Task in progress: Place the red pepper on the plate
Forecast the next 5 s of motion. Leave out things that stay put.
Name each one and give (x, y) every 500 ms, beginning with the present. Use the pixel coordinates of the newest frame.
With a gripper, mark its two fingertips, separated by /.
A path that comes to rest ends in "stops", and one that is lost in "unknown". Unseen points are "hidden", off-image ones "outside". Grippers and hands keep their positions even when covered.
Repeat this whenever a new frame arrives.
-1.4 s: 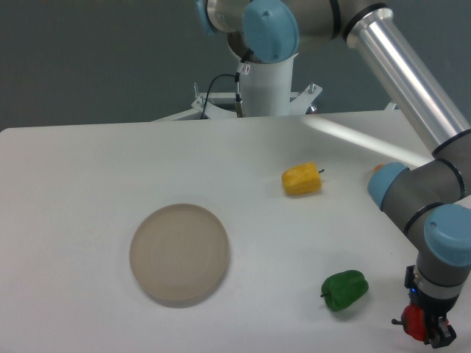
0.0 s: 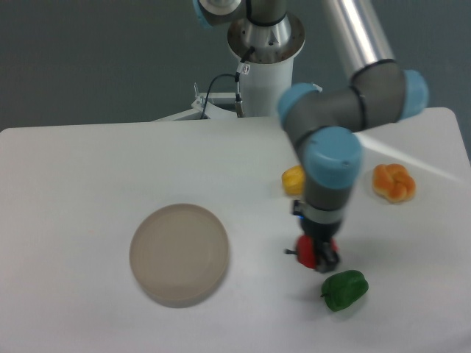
red pepper: (316, 252) (214, 241) (188, 246) (187, 249) (185, 252) stops
gripper: (326, 265)/(316, 242) (221, 253)/(211, 233) (195, 258)/(185, 239) (190, 266)/(182, 247) (190, 265)/(181, 247) (189, 266)/(180, 247) (188, 266)/(180, 247) (189, 267)/(179, 244) (190, 270)/(175, 238) (200, 269)/(184, 237) (256, 270)/(239, 236)

